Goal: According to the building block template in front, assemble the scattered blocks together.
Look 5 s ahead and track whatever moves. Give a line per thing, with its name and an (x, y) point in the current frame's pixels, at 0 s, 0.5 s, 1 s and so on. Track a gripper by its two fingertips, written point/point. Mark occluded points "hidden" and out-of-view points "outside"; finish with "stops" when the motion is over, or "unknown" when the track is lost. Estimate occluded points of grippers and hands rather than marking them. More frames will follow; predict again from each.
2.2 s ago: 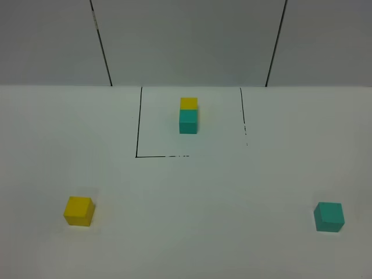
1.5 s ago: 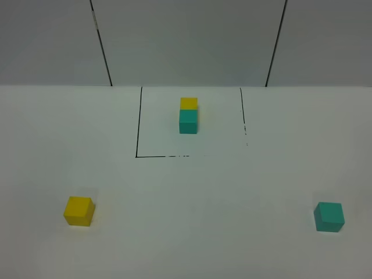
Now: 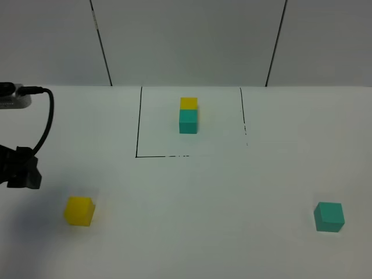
yellow cube: (79, 211) (79, 211) (79, 211) (79, 211) (80, 212) (82, 213) (101, 193) (133, 160) (166, 177) (179, 190) (178, 190)
left gripper: (0, 187)/(35, 187) (23, 197)/(62, 198) (45, 207)/(90, 209) (59, 216)/(103, 217) (65, 221)/(102, 222) (69, 223)/(95, 225) (92, 201)/(107, 207) (131, 162)/(130, 177) (163, 174)/(159, 193) (174, 186)/(171, 206) (175, 187)/(172, 208)

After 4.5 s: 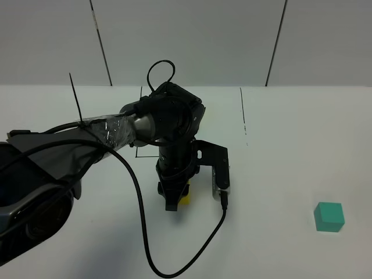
left gripper: (174, 187)/(171, 206) (175, 187)/(172, 208) (176, 183)/(173, 207) (180, 167)/(175, 199) (178, 138)/(171, 169) (37, 127)/(81, 142) outside outside outside outside outside

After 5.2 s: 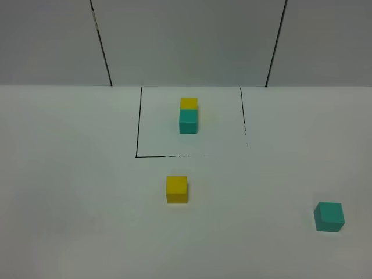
teal cube: (329, 217) (329, 217) (329, 217) (329, 217) (329, 217) (329, 217) (329, 217) (330, 217) (303, 206) (269, 191) (235, 177)
right gripper: outside outside outside (349, 216)/(371, 222) (310, 211)/(364, 210) (303, 219)/(358, 219) (302, 227)/(357, 227) (312, 228)/(348, 227) (293, 218)/(316, 213) (266, 206)/(278, 195) (238, 194)/(240, 176)

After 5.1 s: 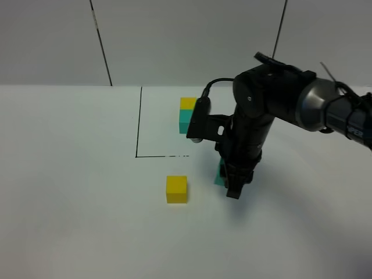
teal cube: (227, 173) (218, 180) (209, 187) (206, 190) (202, 190) (199, 191) stops
right gripper: (232, 191)/(231, 172) (223, 197)/(221, 178) (213, 203)/(212, 183) (210, 206)/(209, 186) (206, 206)/(205, 187) (203, 207)/(202, 187) (202, 208)/(201, 188) (202, 209)/(201, 190) (198, 198)/(201, 175) (202, 169)/(222, 143) (231, 138)/(283, 120)

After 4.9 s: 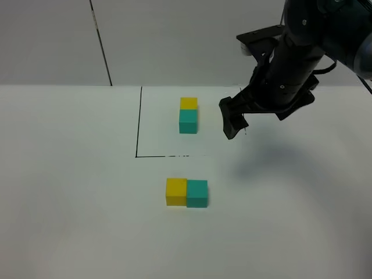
yellow cube: (176, 192) (176, 192) (176, 192) (176, 192) (176, 192) (176, 192) (176, 192) (176, 193) (171, 179) (174, 160) (180, 161)
teal cube: (197, 194) (197, 194) (197, 194) (197, 194) (197, 194) (197, 194) (197, 194) (197, 194) (192, 184) (183, 172) (182, 177)
right gripper: (230, 138)/(281, 119) (236, 139)/(288, 123) (216, 163)/(243, 138) (196, 187)/(199, 153) (190, 213)/(192, 176) (186, 220)/(189, 181) (186, 218)/(188, 182) (187, 212)/(188, 187) (176, 194)/(186, 176) (166, 173)/(189, 162) (168, 174)/(192, 170)

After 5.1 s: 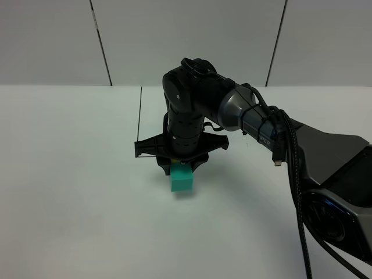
yellow cube: (181, 161) (179, 167) (178, 173) (175, 175) stops
teal cube: (181, 177) (179, 184) (178, 190) (176, 193) stops
right gripper: (168, 174)/(192, 171) (167, 180)/(191, 178) (165, 186)/(189, 185) (150, 189)/(198, 189) (144, 180)/(198, 179) (203, 139)/(257, 143) (245, 110)/(300, 119) outside outside outside outside

